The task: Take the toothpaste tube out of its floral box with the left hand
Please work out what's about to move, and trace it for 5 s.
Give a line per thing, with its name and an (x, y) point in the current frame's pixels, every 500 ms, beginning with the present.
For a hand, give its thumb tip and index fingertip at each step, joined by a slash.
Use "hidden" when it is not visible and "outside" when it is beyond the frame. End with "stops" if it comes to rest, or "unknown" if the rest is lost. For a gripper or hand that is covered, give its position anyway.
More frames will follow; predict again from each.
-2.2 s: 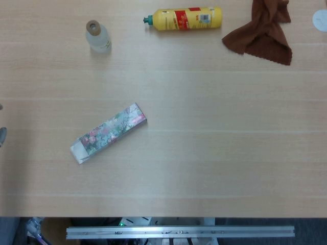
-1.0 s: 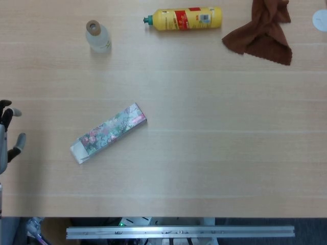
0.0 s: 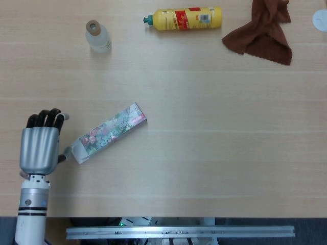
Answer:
left robot hand: (70, 148)/(68, 117) (104, 147)/(87, 116) (111, 138)/(88, 113) (109, 139)/(87, 114) (109, 141)/(87, 116) (112, 144)/(90, 118) (111, 146)/(90, 121) (106, 148)/(90, 121) (98, 148)/(92, 123) (94, 148)/(94, 124) (96, 148)/(97, 123)

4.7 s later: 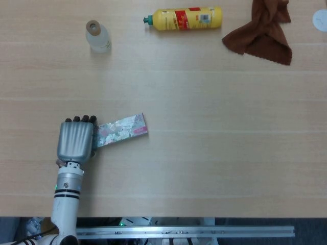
floral box: (110, 134) (112, 130) (114, 125) (119, 112) (117, 98) (115, 99) (114, 114) (114, 114) (122, 114) stops
left robot hand: (95, 149)/(96, 125) (98, 146)/(98, 122) (102, 142)/(99, 118) (109, 131)/(103, 108) (107, 120)/(98, 97) (105, 120)/(96, 97) (103, 131)/(97, 108) (105, 134)/(93, 109) (101, 131)/(90, 105) (80, 118)/(80, 99) (57, 123)/(55, 107)

